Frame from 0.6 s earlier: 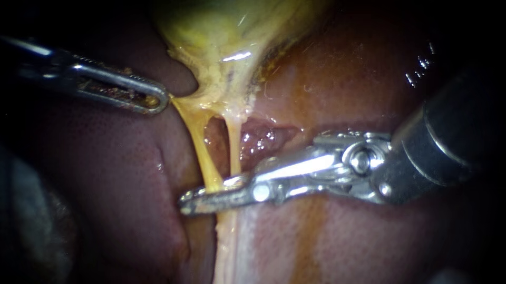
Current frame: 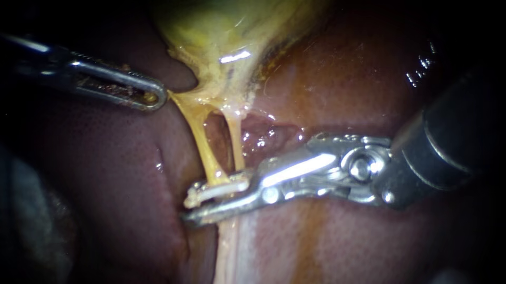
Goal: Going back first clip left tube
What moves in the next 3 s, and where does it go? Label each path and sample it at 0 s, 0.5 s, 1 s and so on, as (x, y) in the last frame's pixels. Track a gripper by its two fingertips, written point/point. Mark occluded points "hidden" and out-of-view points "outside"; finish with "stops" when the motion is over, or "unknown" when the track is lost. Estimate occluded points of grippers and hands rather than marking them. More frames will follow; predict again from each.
white surgical clip: (217, 190) (211, 186) (210, 185) (210, 185) (213, 187) (220, 193) (223, 198)
yellow tube (cystic duct): (202, 144) (201, 144) (201, 144) (200, 144) (205, 145) (217, 151) (225, 156)
thin pale tube (cystic artery): (236, 144) (234, 146) (233, 146) (232, 145) (236, 147) (244, 153) (247, 157)
left gripper: (166, 92)/(164, 98) (164, 92)/(162, 98) (163, 93)/(162, 99) (163, 94)/(161, 100) (172, 95)/(170, 102) (193, 102)/(191, 109) (203, 111)/(202, 118)
right gripper: (191, 189)/(183, 218) (207, 150)/(195, 193) (244, 140)/(235, 189) (286, 137)/(282, 190) (313, 134)/(313, 190) stops

